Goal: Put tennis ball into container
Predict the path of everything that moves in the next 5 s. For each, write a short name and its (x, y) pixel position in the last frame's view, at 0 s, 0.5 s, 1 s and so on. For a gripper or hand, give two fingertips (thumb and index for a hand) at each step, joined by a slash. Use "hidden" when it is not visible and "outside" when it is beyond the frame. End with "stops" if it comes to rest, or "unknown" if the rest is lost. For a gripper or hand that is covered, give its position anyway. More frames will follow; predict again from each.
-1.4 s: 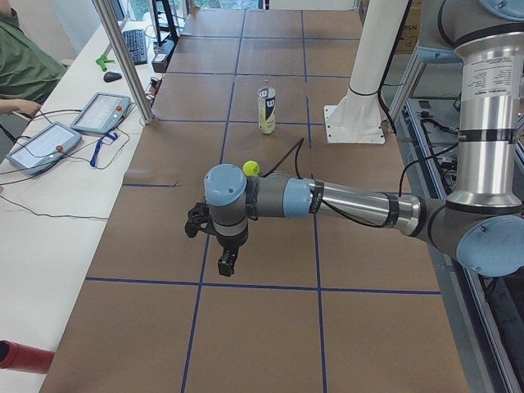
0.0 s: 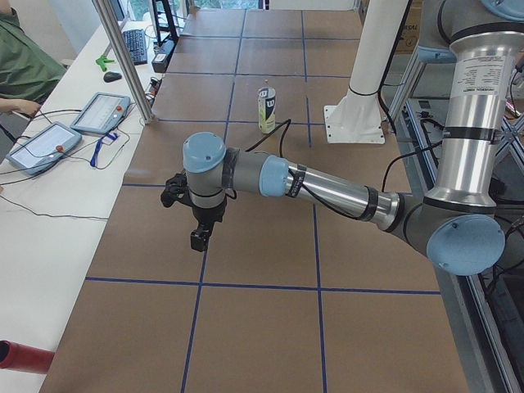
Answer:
yellow tennis ball: hidden hidden hidden (251, 169) (251, 169) (251, 169) (251, 169) (252, 160) (252, 146) (254, 123) (258, 91)
black robot gripper: (197, 250)/(202, 246) (208, 224)/(212, 220) (218, 199)/(222, 194) (229, 174)/(231, 168) (244, 169)/(246, 162) (249, 173)/(250, 164) (251, 177)/(252, 167) (253, 169)/(252, 158) (253, 155)/(253, 144) (256, 131)/(255, 121) (261, 99)/(258, 89)
human hand on the left: (41, 105)/(37, 114) (41, 105)/(37, 114) (41, 105)/(37, 114) (41, 105)/(37, 114) (41, 105)/(37, 114) (42, 95)/(41, 102) (44, 83)/(45, 88) (52, 77)/(54, 82) (64, 75)/(66, 79) (70, 73)/(72, 78) outside
human hand on the right: outside outside outside outside outside outside (65, 44)/(72, 48) (71, 47)/(78, 51) (80, 50)/(87, 54) (69, 57)/(72, 61) (34, 66)/(29, 71)

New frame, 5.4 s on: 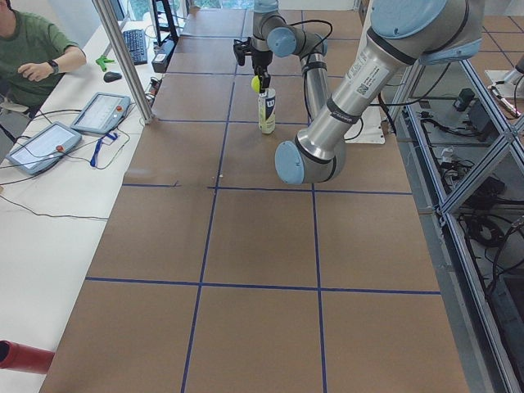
yellow tennis ball: (260, 84) (260, 81) (262, 86) (265, 93) stops
black robot gripper: (263, 92)/(259, 83) (264, 88)/(259, 80) (265, 88)/(262, 80) (266, 88)/(264, 80) (258, 100)/(256, 93) (236, 129)/(234, 122) (215, 158)/(211, 152) (205, 195)/(202, 189) (214, 245)/(215, 240) (229, 286)/(231, 281) (242, 304)/(243, 298)
human hand on the left: outside outside outside outside (84, 63)/(89, 68) (84, 62)/(90, 68) (84, 60)/(91, 67) (76, 53)/(82, 58) (56, 35)/(59, 35) (42, 29)/(47, 28) (38, 34)/(47, 35)
human hand on the right: (25, 66)/(18, 71) (54, 68)/(52, 75) outside outside outside outside outside (65, 66)/(63, 71) stops

